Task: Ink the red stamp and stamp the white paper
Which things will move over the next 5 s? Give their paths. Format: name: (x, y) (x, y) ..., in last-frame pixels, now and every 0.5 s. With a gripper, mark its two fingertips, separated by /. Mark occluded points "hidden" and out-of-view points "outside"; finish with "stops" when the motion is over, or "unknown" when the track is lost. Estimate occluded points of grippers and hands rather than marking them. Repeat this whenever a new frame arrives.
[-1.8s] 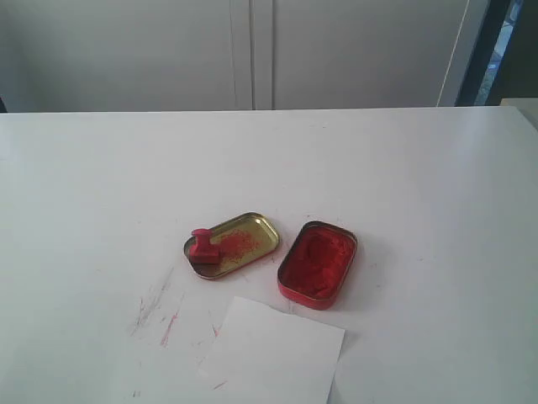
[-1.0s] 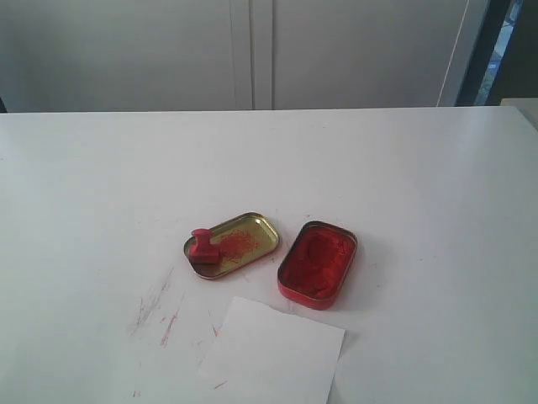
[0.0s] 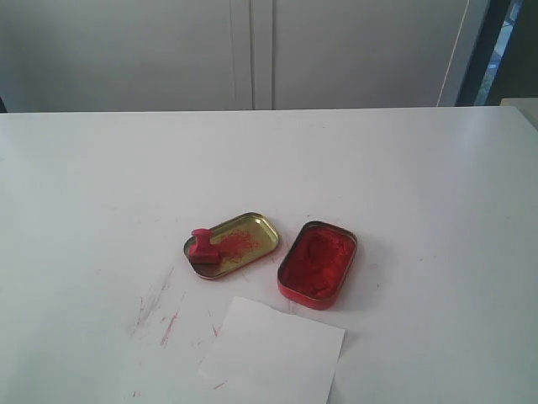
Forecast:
robot's left gripper: outside outside outside outside outside outside outside outside/(1, 249) (66, 237)/(68, 238) (117, 219)/(119, 220) (185, 212)/(187, 213)

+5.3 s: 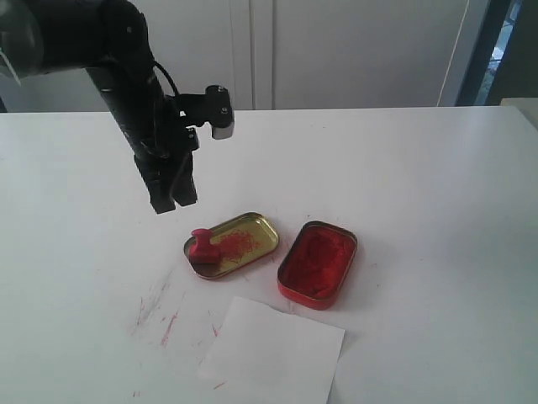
red stamp: (203, 248) (203, 248) (203, 248) (203, 248) (203, 248) (203, 249) (203, 249) (203, 250) (217, 211) (252, 190) (291, 202)
robot's left gripper: (193, 202)/(194, 204) (205, 211)/(206, 213) (201, 225)/(201, 228) (206, 213)/(202, 234) (207, 230)/(202, 250) (210, 227)/(205, 248) (211, 241)/(206, 262) (211, 245)/(208, 258) (211, 220)/(208, 233) (264, 167)/(266, 180) (297, 187)/(304, 198)

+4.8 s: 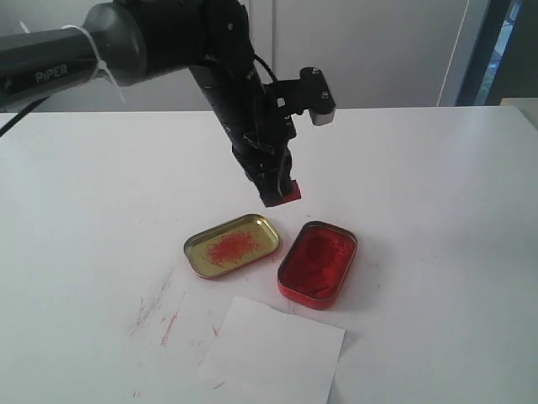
red stamp: (284, 188) (302, 224) (311, 250) (310, 256) (310, 256) (311, 257) (311, 257) (314, 249) (318, 236) (323, 222) (323, 224)
red ink tin: (317, 264) (317, 264) (317, 264) (317, 264) (317, 264) (317, 264) (317, 264) (320, 258) (325, 248) (329, 237) (329, 239)
robot's left gripper: (284, 183)/(288, 195) (309, 213)/(318, 223) (311, 249)/(318, 261) (313, 252)/(321, 265) (312, 264)/(319, 277) (310, 270)/(318, 283) (313, 256)/(321, 268) (315, 252)/(323, 264) (325, 236)/(333, 247) (329, 217)/(337, 228) (328, 222)/(336, 233)

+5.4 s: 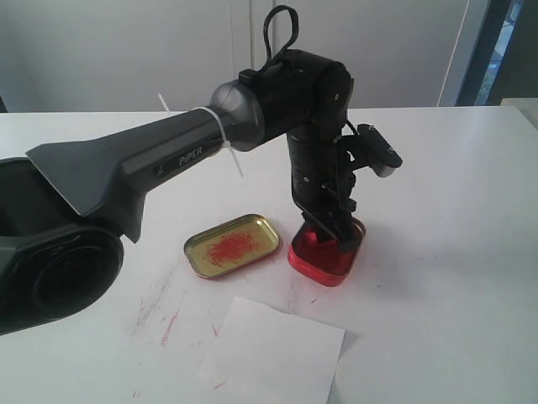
red stamp: (320, 232) (323, 234) (327, 235) (325, 237) (321, 236) (319, 240) (317, 248) (316, 257) (322, 241) (325, 231) (321, 237)
red ink tin: (327, 247) (330, 249) (333, 252) (330, 254) (325, 254) (323, 256) (323, 263) (323, 269) (322, 261) (318, 255) (308, 256)
robot's left gripper: (327, 229)/(334, 240) (326, 226)/(334, 237) (330, 232)/(338, 242) (331, 232)/(339, 243) (326, 238)/(333, 249) (324, 253)/(332, 264) (326, 220)/(333, 231) (321, 252)/(328, 263) (327, 230)/(334, 240) (328, 225)/(335, 236) (326, 237)/(334, 248)

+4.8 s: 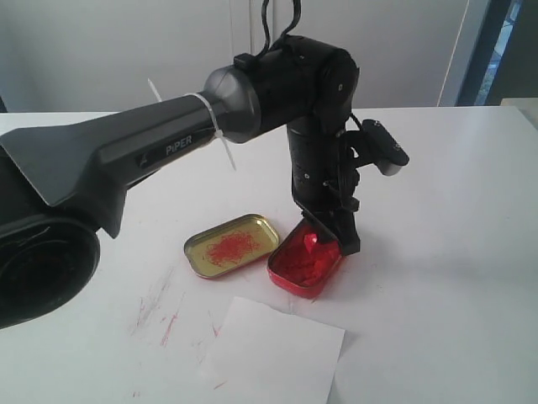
red stamp: (321, 237) (322, 237) (340, 201) (299, 254) (259, 307) (272, 333) (271, 332) (268, 336) stops
robot's left gripper: (327, 229)/(334, 240) (327, 234)/(335, 245) (345, 193)/(354, 203) (285, 248)/(293, 261) (253, 298)/(261, 313) (275, 336)/(284, 349) (274, 322)/(283, 336) (268, 334)/(276, 347) (269, 344)/(277, 357) stops

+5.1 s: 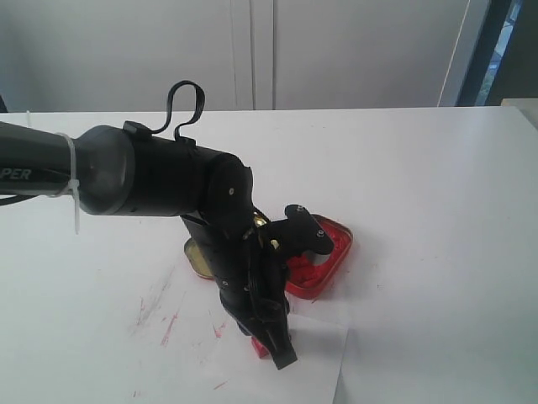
red stamp: (268, 338) (267, 339) (263, 339) (258, 335) (253, 334) (242, 333) hidden hidden hidden hidden (276, 327)
white paper sheet: (279, 351) (278, 352) (274, 352) (268, 350) (262, 349) (246, 347) (242, 346) (238, 345) (253, 344) (272, 343) (288, 343)
robot's left gripper: (268, 347)/(275, 360) (268, 343)/(275, 356) (261, 341)/(268, 355) (261, 328)/(268, 342) (260, 326)/(267, 340) (245, 324)/(251, 338) (244, 321)/(249, 337) (242, 318)/(244, 335) (250, 316)/(254, 333) (270, 311)/(279, 325) (278, 322)/(288, 335)

